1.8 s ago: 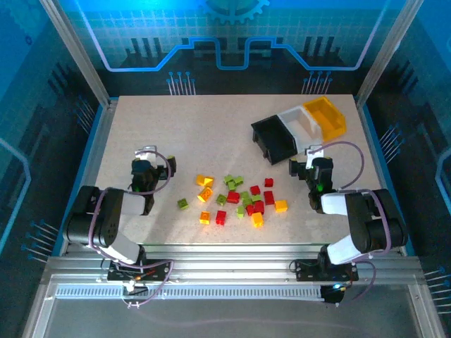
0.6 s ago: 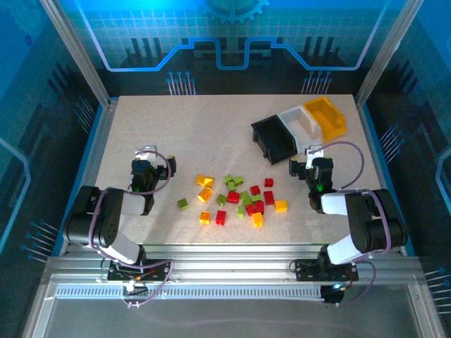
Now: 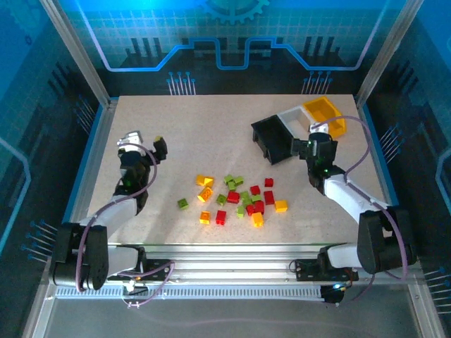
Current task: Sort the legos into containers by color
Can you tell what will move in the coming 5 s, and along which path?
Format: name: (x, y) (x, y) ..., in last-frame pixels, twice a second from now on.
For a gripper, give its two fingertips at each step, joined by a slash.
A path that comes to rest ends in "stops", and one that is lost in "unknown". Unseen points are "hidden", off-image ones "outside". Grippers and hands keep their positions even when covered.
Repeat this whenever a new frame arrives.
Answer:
black bin: (274, 139) (274, 139) (270, 139) (249, 138) (233, 137) (220, 141) (206, 147) stops
white bin: (300, 129) (300, 129) (296, 130) (278, 136) (264, 139) (251, 142) (238, 147) stops
yellow bin: (325, 118) (325, 118) (322, 121) (307, 134) (295, 141) (283, 143) (270, 147) stops
robot's left gripper: (132, 144)/(157, 138) (130, 142)/(143, 124) (166, 144)/(180, 130) (175, 151)/(188, 137) (176, 153)/(188, 138) (174, 153)/(187, 138) (174, 157)/(187, 142) (173, 157)/(186, 141) (174, 159)/(187, 143) (173, 156)/(186, 141) (174, 162)/(187, 146)
robot's right gripper: (300, 139)/(326, 141) (307, 133)/(327, 144) (277, 132)/(296, 136) (255, 141)/(266, 141) (247, 142)/(251, 142) (232, 148)/(237, 148) (220, 154)/(225, 154) (220, 155)/(224, 155) (218, 158)/(227, 157) (222, 149)/(240, 148) (263, 180)/(280, 180)

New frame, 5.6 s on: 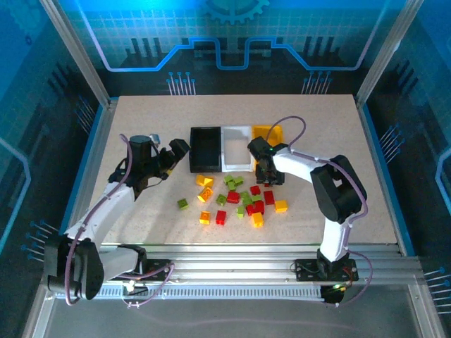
red lego brick: (268, 182) (268, 169) (268, 155) (269, 158) hidden hidden hidden hidden hidden (270, 160) (270, 160)
robot's left gripper: (175, 164)/(188, 147) (175, 164)/(188, 148) (173, 178)/(187, 161) (169, 190)/(185, 177) (175, 206)/(192, 198) (174, 209)/(188, 203) (175, 208)/(182, 206) (181, 182)/(187, 180) (204, 142)/(210, 140) (206, 143)/(212, 141) (206, 142)/(214, 139)
robot's right gripper: (264, 180)/(275, 180) (265, 166)/(272, 167) (263, 141)/(274, 143) (259, 142)/(275, 144) (261, 158)/(275, 159) (264, 159)/(278, 161) (265, 159)/(279, 162) (268, 157)/(282, 159) (270, 161)/(285, 164) (274, 161)/(289, 164) (275, 163)/(290, 166)

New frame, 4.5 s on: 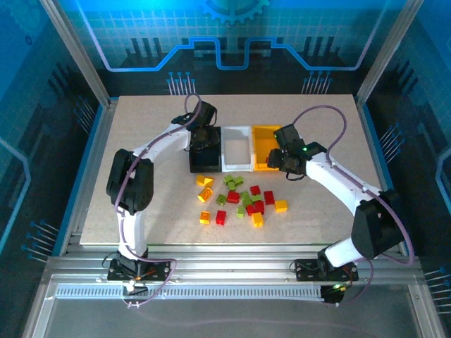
black bin: (206, 149) (206, 149) (206, 149) (206, 149) (206, 149) (208, 147) (208, 140) (204, 147) stops
green lego brick: hidden hidden (203, 150) hidden hidden hidden (205, 140) (200, 146) hidden hidden hidden
robot's left gripper: (206, 143)/(212, 141) (206, 142)/(214, 139) (203, 146)/(220, 139) (205, 152)/(226, 142) (203, 158)/(224, 149) (203, 160)/(224, 150) (202, 163)/(222, 153) (196, 163)/(215, 151) (192, 159)/(210, 147) (191, 161)/(210, 149) (190, 165)/(209, 153)
robot's right gripper: (274, 161)/(289, 164) (275, 163)/(290, 166) (275, 164)/(291, 168) (278, 167)/(289, 169) (282, 149)/(295, 152) (284, 155)/(287, 155) (282, 152)/(285, 153) (281, 149)/(284, 148) (280, 153)/(283, 153) (277, 156)/(287, 156) (275, 182)/(294, 182)

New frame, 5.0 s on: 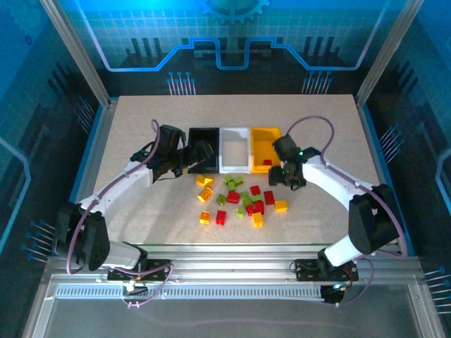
yellow lego brick: (280, 206) (280, 206) (280, 204) (283, 201) hidden hidden (232, 149) stops
robot's left gripper: (190, 165)/(209, 153) (190, 170)/(209, 157) (190, 170)/(209, 157) (190, 170)/(209, 157) (186, 178)/(204, 165) (183, 185)/(201, 172) (184, 185)/(203, 173) stops
robot's right gripper: (275, 181)/(294, 181) (277, 204)/(294, 204) (274, 206)/(291, 206) (281, 203)/(291, 203) (245, 158)/(255, 156) (226, 148)/(238, 147) (230, 146)/(246, 145) (269, 193)/(279, 192) (266, 195)/(280, 193) (260, 191)/(275, 189) (264, 191)/(271, 190)

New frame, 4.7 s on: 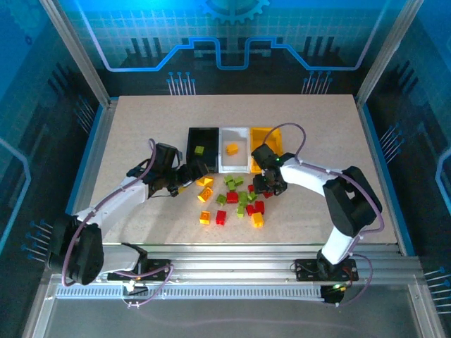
red lego brick: (266, 192) hidden hidden (260, 148) stops
yellow lego brick: (204, 218) (204, 218) (204, 218) (204, 218) (204, 218) (203, 218) hidden hidden (240, 144) stops
robot's left gripper: (187, 186)/(205, 173) (188, 186)/(206, 174) (186, 186)/(205, 174) (189, 193)/(209, 185) (197, 212)/(214, 212) (199, 217)/(206, 217) (219, 159)/(226, 158) (233, 140)/(241, 139) (232, 138)/(250, 135) (221, 145)/(244, 141) (188, 181)/(211, 175)
robot's right gripper: (260, 189)/(274, 188) (267, 191)/(274, 190) (263, 150)/(270, 150) (259, 144)/(274, 145) (261, 158)/(276, 159) (262, 156)/(276, 157) (267, 165)/(282, 166) (270, 176)/(285, 178) (255, 208)/(272, 205) (254, 221)/(268, 218) (252, 211)/(260, 209)

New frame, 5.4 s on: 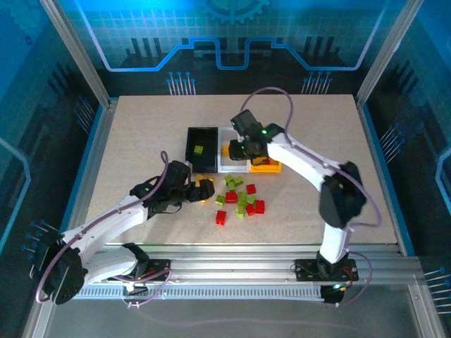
red lego brick: (221, 218) (221, 218) hidden hidden hidden (268, 155) stops
robot's left gripper: (189, 194)/(211, 189) (197, 202)/(219, 201) (210, 216)/(228, 220) (220, 214)/(227, 217) (263, 154)/(270, 155) (262, 148)/(275, 148) (240, 157)/(264, 158) (195, 192)/(219, 193) (194, 195)/(213, 197) (197, 195)/(207, 196) (211, 181)/(220, 181)
robot's right gripper: (235, 154)/(242, 153) (225, 147)/(240, 147) (248, 157)/(264, 157) (260, 163)/(276, 164) (278, 176)/(294, 179) (284, 182)/(300, 185) (282, 183)/(298, 186) (277, 183)/(293, 187) stops

